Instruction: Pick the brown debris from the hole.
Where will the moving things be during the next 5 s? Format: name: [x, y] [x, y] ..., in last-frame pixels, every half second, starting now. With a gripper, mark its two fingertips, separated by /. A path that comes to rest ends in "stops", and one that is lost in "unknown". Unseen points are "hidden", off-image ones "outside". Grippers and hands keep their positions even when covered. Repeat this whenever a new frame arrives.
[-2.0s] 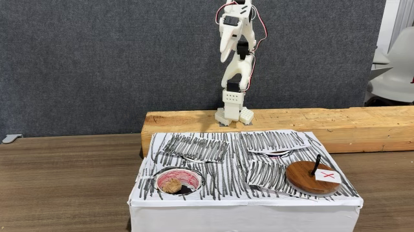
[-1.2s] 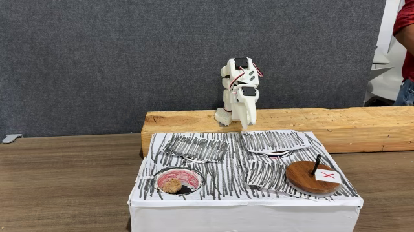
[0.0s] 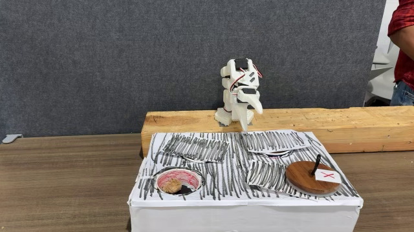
white robot gripper: [245, 131]/[261, 113] [246, 132]/[248, 131] [245, 133]/[258, 119] [245, 133]/[253, 125] [245, 133]/[247, 131] stops

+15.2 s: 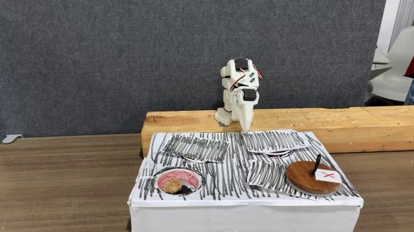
white robot gripper: [245, 133]/[247, 131] [245, 133]/[247, 131] [245, 133]/[247, 131] [245, 133]/[247, 131] [245, 133]/[247, 131] [245, 133]/[247, 131] [245, 133]/[247, 131] [245, 133]/[247, 131] [247, 124]/[249, 122] [249, 114]/[252, 110] [246, 104]/[249, 100]

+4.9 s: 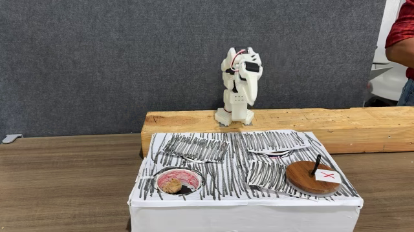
brown debris lump: [172, 186] [172, 186] [172, 186] [172, 186] [172, 186] [172, 186] [172, 186] [173, 187] [172, 186] [173, 185] [179, 142]
flat brown debris piece: hidden hidden hidden hidden hidden hidden hidden hidden [173, 189] [174, 188] [181, 147]
white robot gripper: [251, 105]/[254, 101] [227, 98]/[229, 96] [194, 115]/[193, 114] [179, 142]/[177, 143] [180, 165]/[178, 168] [180, 174]/[178, 178] [173, 173]/[162, 184] [177, 182]/[168, 193] [178, 185]/[173, 192] [179, 184]/[175, 190] [186, 142]/[183, 146]

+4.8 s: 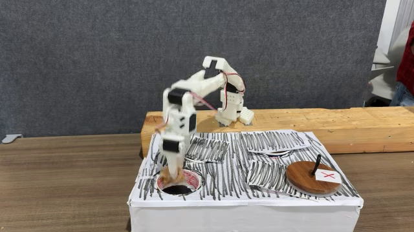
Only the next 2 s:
brown debris lump: [171, 174] [192, 93] [218, 95] [248, 119] [278, 143]
flat brown debris piece: [172, 179] [195, 99] [219, 100] [222, 127] [225, 154]
white robot gripper: [177, 173]/[173, 179] [198, 95]/[197, 97] [224, 97]/[223, 99] [227, 96]/[228, 96] [230, 96]/[233, 93]

